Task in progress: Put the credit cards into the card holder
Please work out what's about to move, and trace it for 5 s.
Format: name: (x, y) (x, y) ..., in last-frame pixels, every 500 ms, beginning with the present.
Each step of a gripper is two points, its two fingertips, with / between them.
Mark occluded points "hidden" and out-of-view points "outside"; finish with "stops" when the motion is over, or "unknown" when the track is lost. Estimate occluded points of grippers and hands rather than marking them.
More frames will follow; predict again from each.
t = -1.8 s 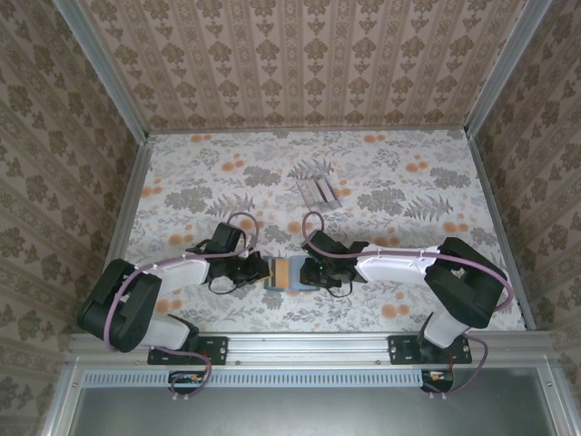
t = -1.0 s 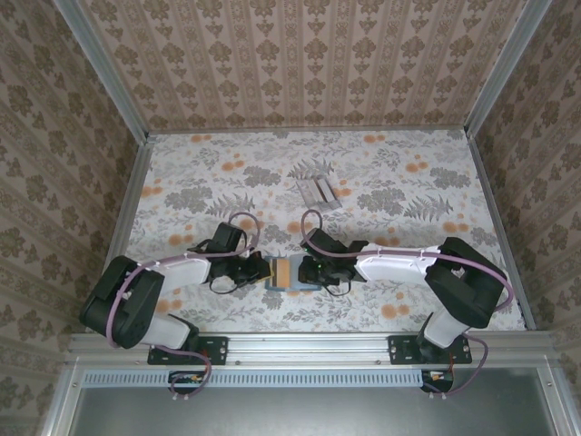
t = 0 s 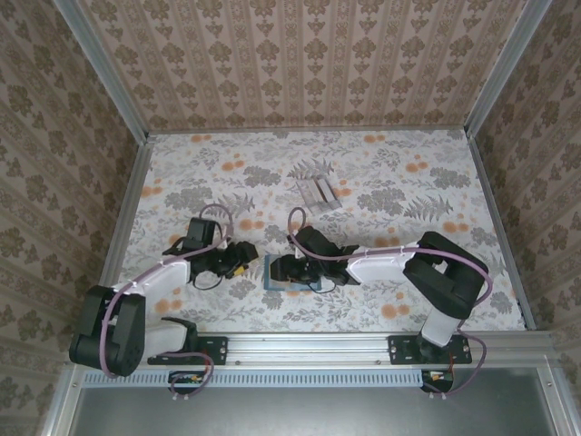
clear plastic card stand: (319, 193) (319, 193) (319, 193) (319, 193) (319, 193) (320, 193) hidden hidden (336, 187) stops
orange credit card: (321, 191) hidden hidden hidden hidden hidden hidden hidden (313, 227) (300, 229) (295, 232)
orange credit card: (320, 191) hidden hidden hidden hidden hidden hidden hidden (338, 184) stops
robot's left gripper: (247, 265)/(258, 256) (246, 268)/(259, 261) (247, 268)/(262, 262) (253, 271)/(268, 266) (255, 272)/(270, 268) (257, 272)/(272, 267) (259, 271)/(274, 267) (261, 270)/(277, 266) (267, 254)/(280, 251) (277, 234)/(282, 231) (284, 223)/(284, 223)
robot's right gripper: (271, 274)/(283, 276) (292, 214)/(310, 213) (313, 196)/(336, 189) (313, 193)/(334, 186) (319, 191)/(339, 182) (323, 185)/(337, 176) (328, 181)/(329, 181) (331, 184)/(331, 184) (331, 214)/(332, 214) (312, 229)/(312, 230) (304, 231)/(305, 232)

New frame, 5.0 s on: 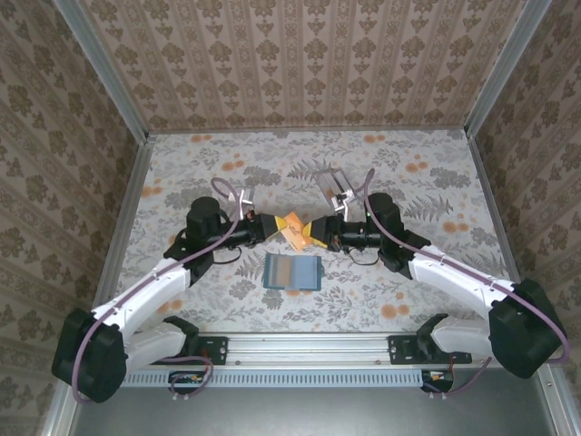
orange credit card: (295, 232) (298, 246) (303, 256) (298, 276) (299, 276) (300, 274) stops
robot's left gripper: (284, 224)/(285, 224) (289, 237)/(290, 237) (277, 239)/(284, 235) (266, 272)/(274, 269) (265, 281)/(268, 280) (266, 280)/(268, 279) stops
robot's right gripper: (302, 232)/(305, 235) (300, 247)/(302, 248) (305, 256)/(305, 257) (299, 275)/(299, 275) (300, 276)/(300, 276) (301, 273)/(302, 273) (301, 272)/(301, 272) (300, 271)/(300, 271) (302, 272)/(302, 272) (300, 269)/(300, 269) (295, 271)/(296, 272)

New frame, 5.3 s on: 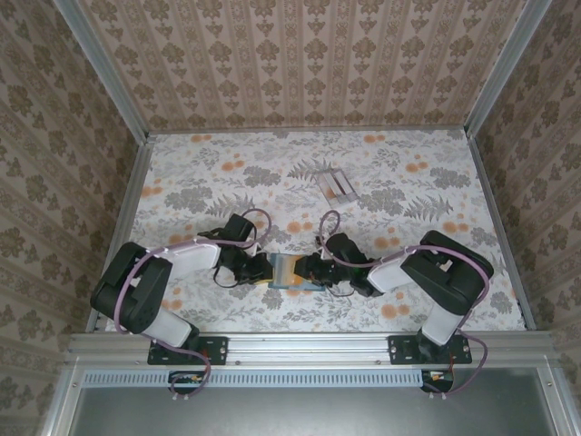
robot's right gripper: (292, 271)/(297, 273) (301, 272)/(305, 273) (295, 274)/(296, 274) (295, 274)/(304, 277) (296, 276)/(299, 277) (293, 275)/(301, 277) (306, 275)/(318, 277) (311, 277)/(322, 279) (311, 278)/(319, 279) (305, 274)/(313, 276) (310, 277)/(324, 279)

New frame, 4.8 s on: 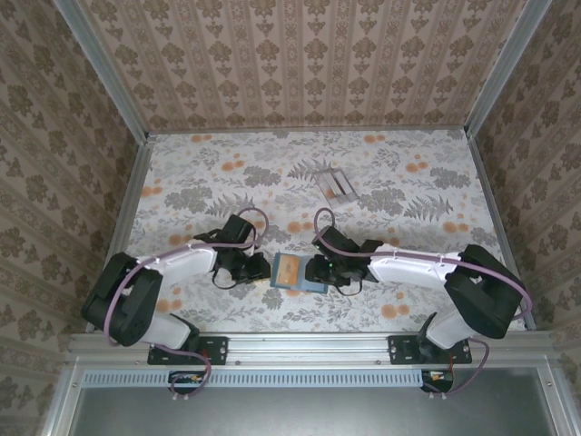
blue card holder: (300, 273) (300, 272) (298, 272) (295, 270) (290, 268) stops
robot's left gripper: (265, 277)/(268, 276) (268, 273)/(272, 272) (269, 274)/(274, 273) (271, 272)/(277, 271) (280, 268)/(287, 266) (281, 270)/(286, 268) (277, 269)/(285, 266) (272, 265)/(282, 261) stops
robot's right gripper: (310, 275)/(322, 278) (310, 280)/(319, 282) (313, 280)/(316, 281) (305, 276)/(313, 278) (299, 274)/(308, 275) (297, 271)/(306, 273) (294, 270)/(305, 272) (289, 265)/(302, 268) (295, 265)/(307, 267) (306, 268)/(317, 271) (302, 269)/(312, 271)

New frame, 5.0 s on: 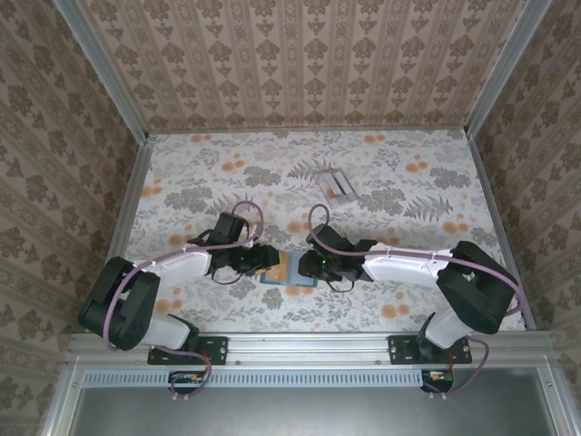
robot's left gripper: (270, 266)/(280, 262) (269, 266)/(279, 262) (269, 267)/(279, 262) (269, 267)/(279, 262) (269, 267)/(279, 263) (269, 267)/(279, 263) (269, 267)/(279, 263) (270, 267)/(280, 263) (257, 258)/(266, 252) (227, 250)/(237, 240) (253, 252)/(268, 249)
robot's right gripper: (302, 269)/(312, 271) (301, 270)/(311, 272) (300, 270)/(312, 272) (300, 270)/(310, 272) (300, 270)/(311, 272) (300, 271)/(311, 273) (299, 272)/(310, 274) (294, 270)/(305, 272) (283, 265)/(294, 267) (262, 256)/(274, 258) (305, 218)/(319, 220)

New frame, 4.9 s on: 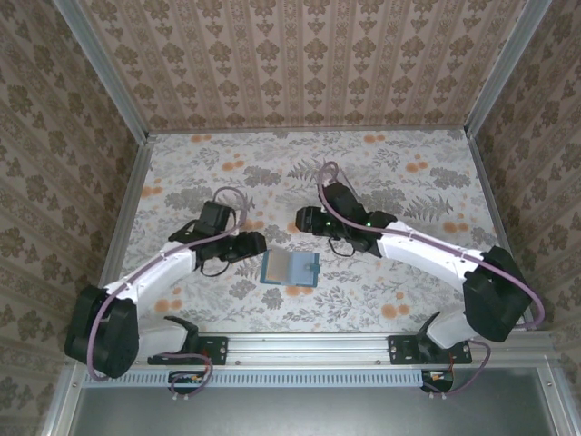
orange credit card: (338, 184) hidden (338, 184) hidden hidden hidden hidden hidden hidden (302, 202) (303, 215)
robot's left gripper: (251, 252)/(264, 247) (259, 258)/(272, 258) (251, 260)/(266, 260) (249, 261)/(265, 261) (248, 261)/(264, 260) (248, 262)/(264, 261) (253, 259)/(268, 257) (270, 228)/(281, 223) (290, 202)/(293, 197) (294, 202)/(295, 200) (295, 210)/(295, 210)
robot's right gripper: (299, 218)/(313, 219) (331, 193)/(346, 193) (327, 179)/(345, 175) (333, 187)/(349, 180) (336, 181)/(347, 172) (342, 176)/(342, 176) (342, 172)/(343, 171) (343, 180)/(343, 180) (320, 204)/(320, 204) (311, 204)/(311, 204) (307, 217)/(312, 220)

